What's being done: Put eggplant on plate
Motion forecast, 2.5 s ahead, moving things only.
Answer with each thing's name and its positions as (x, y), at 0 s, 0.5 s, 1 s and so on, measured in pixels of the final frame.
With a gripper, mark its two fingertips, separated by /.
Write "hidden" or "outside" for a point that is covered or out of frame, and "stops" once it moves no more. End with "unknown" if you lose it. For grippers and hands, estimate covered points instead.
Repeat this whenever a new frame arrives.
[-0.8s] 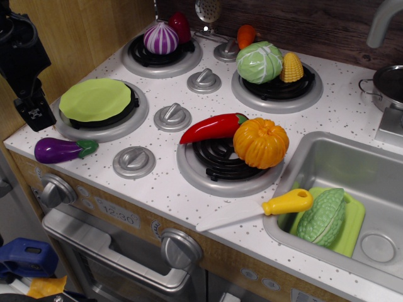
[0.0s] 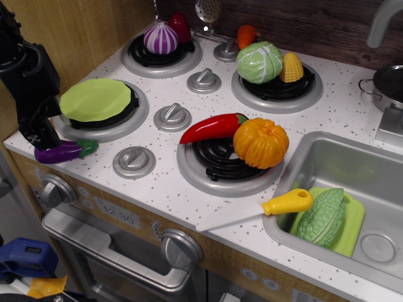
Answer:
purple toy eggplant: (64, 150) (64, 150) (64, 150) (64, 137) (65, 116) (65, 94)
black robot gripper: (49, 148)/(53, 116) (47, 159)/(53, 128) (46, 169)/(52, 136) (48, 157)/(54, 125) (48, 134)/(54, 104) (48, 112)/(54, 82)

